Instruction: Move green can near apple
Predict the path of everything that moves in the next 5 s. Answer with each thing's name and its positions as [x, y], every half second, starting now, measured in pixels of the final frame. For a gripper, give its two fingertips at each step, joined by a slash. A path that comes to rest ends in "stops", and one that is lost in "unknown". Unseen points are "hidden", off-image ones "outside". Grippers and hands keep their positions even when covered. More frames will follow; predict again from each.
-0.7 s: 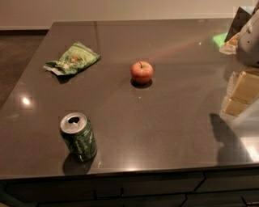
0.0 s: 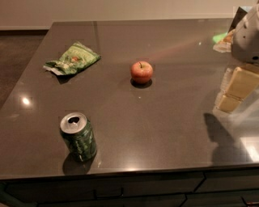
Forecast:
green soda can: [79, 137] [79, 137] [79, 137] [79, 137] [79, 137] [79, 137] [79, 137] [79, 137] [79, 137] [90, 121] [108, 97]
robot gripper: [218, 114]/[214, 48] [187, 116]/[183, 52] [161, 127]/[155, 61] [139, 141]/[130, 72] [116, 155]/[104, 84] [101, 161]/[92, 90] [86, 168]/[80, 95] [76, 166]/[72, 103] [69, 153]/[69, 118] [81, 131]/[81, 104] [99, 104]/[101, 79]

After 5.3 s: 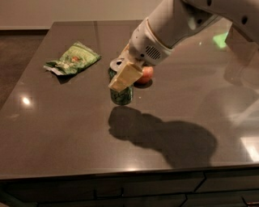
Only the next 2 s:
green soda can: [121, 82] [130, 79] [135, 80] [141, 80] [146, 80]
robot gripper: [112, 88]/[115, 65] [122, 84]/[125, 63] [127, 84]/[130, 65] [133, 84]/[136, 65] [139, 83]/[142, 66]

